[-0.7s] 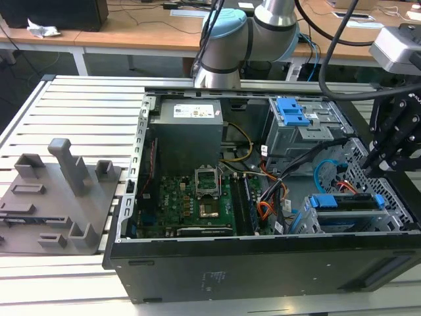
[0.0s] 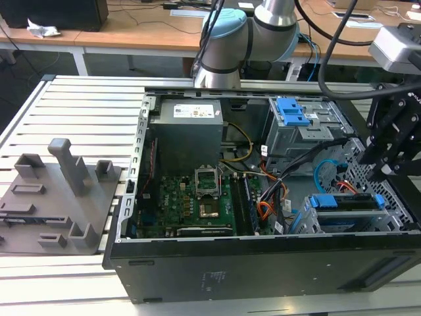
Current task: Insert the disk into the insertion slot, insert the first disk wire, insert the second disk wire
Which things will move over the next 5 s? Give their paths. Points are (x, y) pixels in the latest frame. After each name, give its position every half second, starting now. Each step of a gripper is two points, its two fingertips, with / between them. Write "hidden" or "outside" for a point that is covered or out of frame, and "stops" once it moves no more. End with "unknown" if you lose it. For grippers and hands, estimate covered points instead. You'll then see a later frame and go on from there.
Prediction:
gripper: (366, 161)/(375, 176) (364, 157)/(372, 171) (362, 152)/(370, 166) (361, 152)/(370, 166) (360, 152)/(371, 166) (342, 157)/(352, 170) (337, 162)/(347, 176) (340, 166)/(344, 172) (341, 168)/(343, 171) (345, 177)/(348, 180) (345, 181)/(347, 185)

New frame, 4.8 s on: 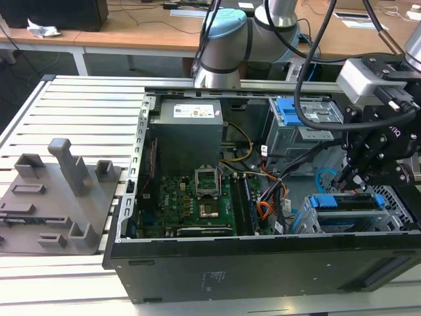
blue SATA data cable: (325, 178) (326, 179) (328, 179) (329, 179) (331, 180) stops
gripper: (346, 180)/(348, 184) (346, 183)/(348, 186) (350, 186)/(352, 190) (351, 188)/(353, 192) (350, 190)/(352, 193) (350, 192)/(352, 195) (350, 192)/(352, 196) (353, 182)/(357, 190) (360, 176)/(360, 177) (352, 177)/(352, 177) (350, 177)/(351, 177)

